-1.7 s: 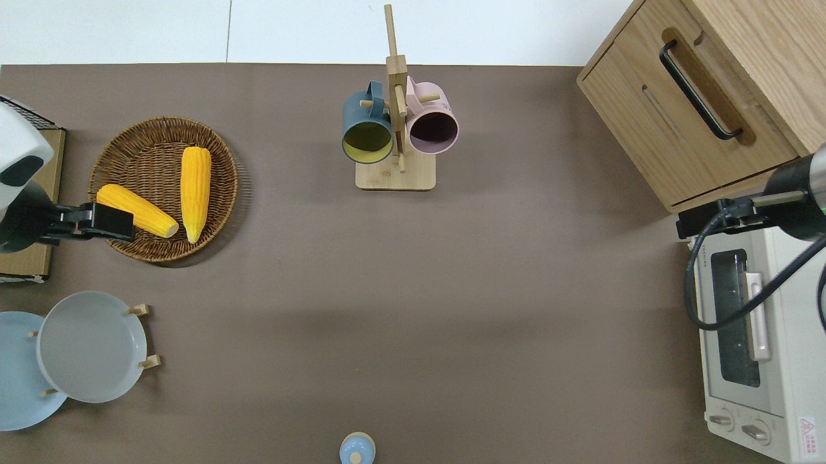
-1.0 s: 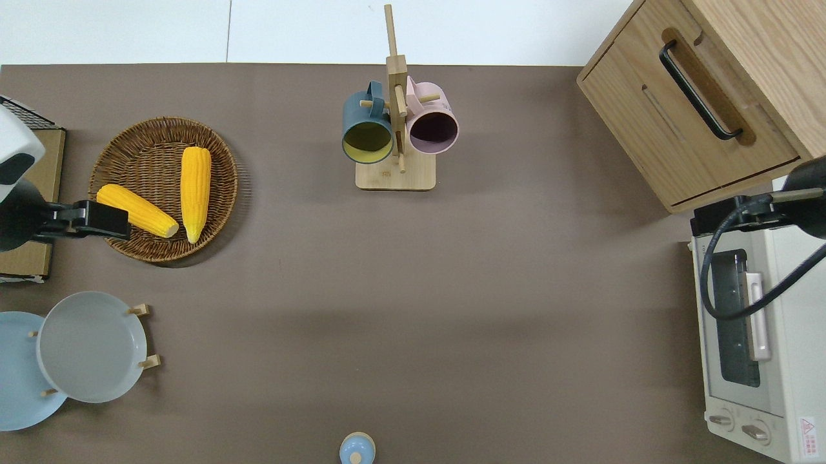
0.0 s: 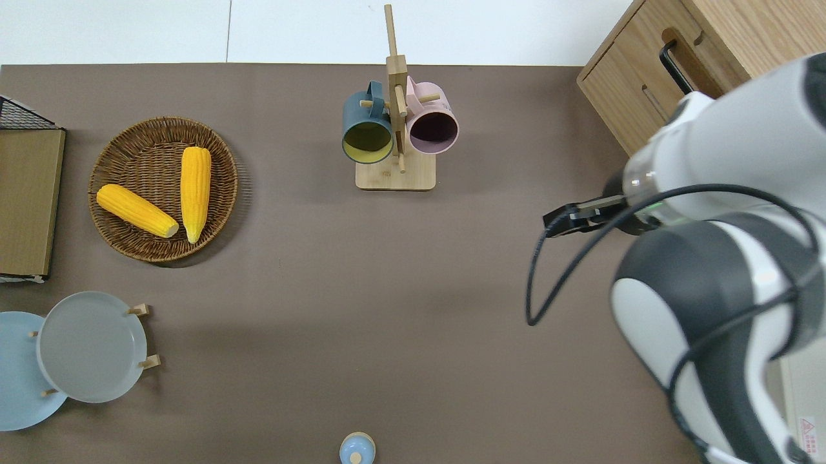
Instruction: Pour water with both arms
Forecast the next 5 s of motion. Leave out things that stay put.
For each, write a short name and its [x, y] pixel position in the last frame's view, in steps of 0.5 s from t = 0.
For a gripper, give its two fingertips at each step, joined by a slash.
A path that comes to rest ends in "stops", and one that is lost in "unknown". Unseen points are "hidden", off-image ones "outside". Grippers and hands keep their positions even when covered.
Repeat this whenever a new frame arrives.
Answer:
pink mug: [431, 117] [431, 117] [431, 117] [431, 117] [431, 117] [432, 116] [435, 113] [461, 100] [501, 97] [489, 132] [442, 188]
right gripper: [547, 232]/[543, 217] [486, 207]/[481, 194] [432, 183]/[427, 171] [432, 168]/[425, 156] [434, 159]/[427, 147] [441, 151]/[435, 136] [448, 144]/[443, 130] [478, 128]/[472, 115] [519, 124]/[513, 110] [502, 150]/[498, 142] [446, 192]/[446, 193]

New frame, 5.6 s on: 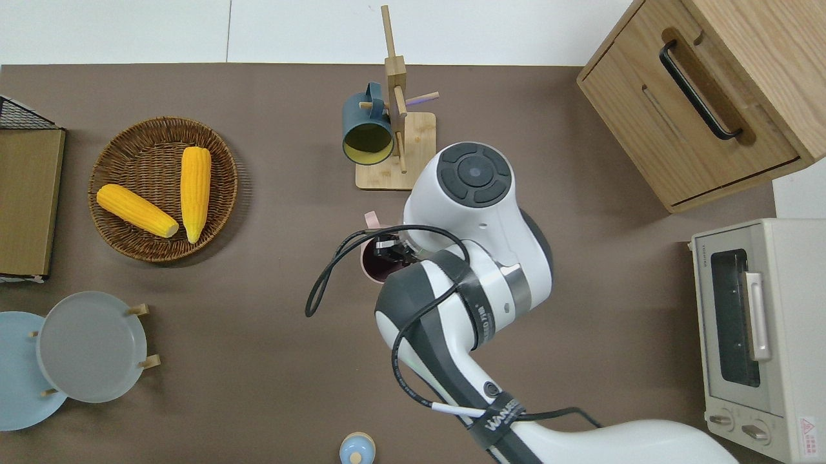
pink mug: [385, 254] [336, 277] [308, 294] [306, 281] stops
white and clear water bottle: hidden [11, 246] [40, 289] [43, 289] [81, 296] [148, 318] [196, 339] [233, 347] [266, 344] [283, 334] [292, 329]
left gripper: outside outside [65, 286]/[52, 305] [69, 287]/[57, 306] [111, 298]/[96, 316] [180, 326]/[161, 344] [226, 352]/[205, 368] [261, 363]/[238, 373] [293, 359]/[265, 368] [310, 342]/[279, 349] [320, 335]/[283, 338]
right gripper: [378, 242]/[383, 255] [325, 262]/[330, 275] [299, 279]/[303, 292] [293, 263]/[297, 277] [359, 237]/[360, 254] [536, 206]/[536, 224] [652, 200]/[653, 218] [681, 206]/[681, 223] [691, 208]/[691, 224] [681, 210]/[681, 226] [678, 211]/[678, 227]

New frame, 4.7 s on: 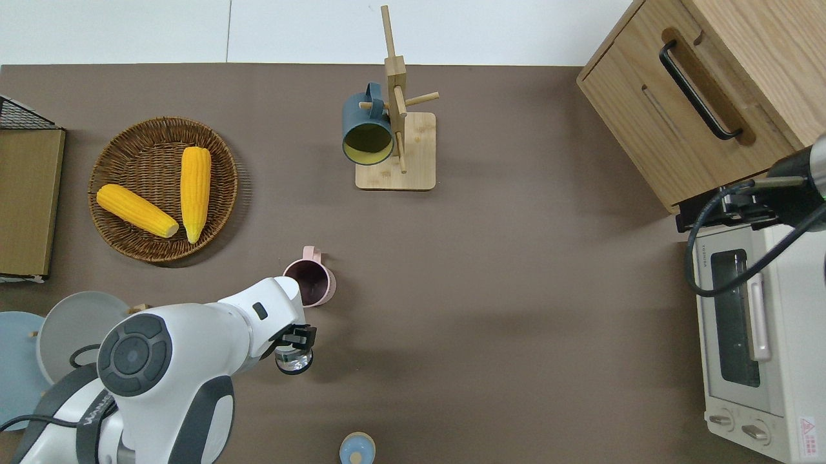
left gripper: [315, 336]/[283, 342] [321, 335]/[283, 336] [323, 338]/[281, 335] [321, 338]/[279, 335] [319, 339]/[276, 335] [316, 331]/[273, 328] [318, 329]/[274, 328] [319, 331]/[274, 328] [319, 331]/[274, 329] [317, 327]/[274, 327] [314, 336]/[273, 336]

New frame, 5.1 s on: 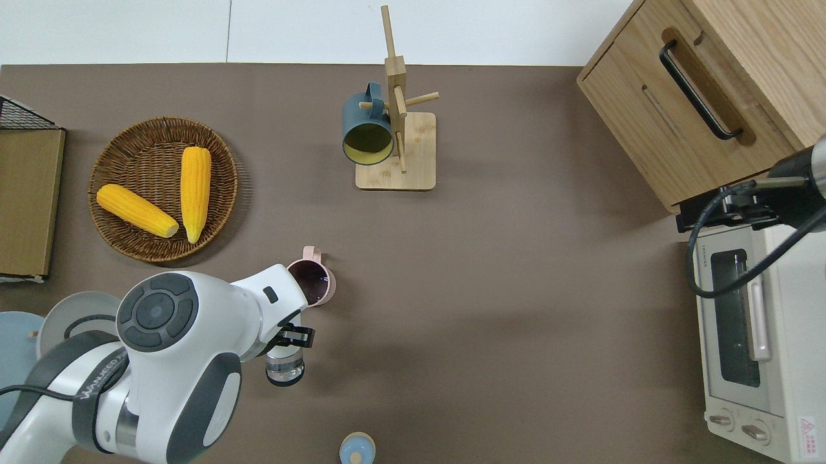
white and clear water bottle: [283, 330] [273, 329] [240, 318] [166, 288] [72, 253] [8, 228] hidden hidden hidden hidden hidden
left gripper: [314, 338]/[272, 338] [305, 337]/[267, 340] [272, 330]/[241, 340] [197, 294]/[172, 311] [117, 262]/[98, 280] outside outside outside outside outside outside

